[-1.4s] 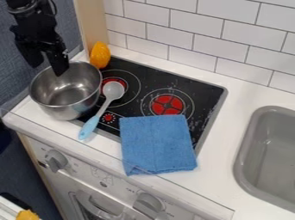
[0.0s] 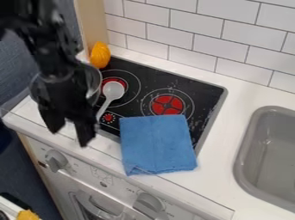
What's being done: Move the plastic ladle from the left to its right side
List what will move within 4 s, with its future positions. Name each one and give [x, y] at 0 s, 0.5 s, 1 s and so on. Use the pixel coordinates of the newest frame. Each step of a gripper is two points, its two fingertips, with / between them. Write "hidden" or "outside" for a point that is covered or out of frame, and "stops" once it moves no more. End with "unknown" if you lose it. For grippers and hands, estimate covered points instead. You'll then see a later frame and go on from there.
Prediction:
grey plastic ladle with blue handle: [102, 109] [102, 109] [102, 109] [102, 109] [100, 108] [103, 103] [130, 83] [155, 123] [162, 134]
black robot gripper: [54, 131]/[84, 145] [67, 134]/[96, 146] [77, 130]/[106, 141] [71, 136]/[100, 147] [65, 139]/[87, 147] [72, 137]/[82, 142] [94, 124]/[102, 128] [118, 161]/[125, 165] [115, 159]/[134, 175]

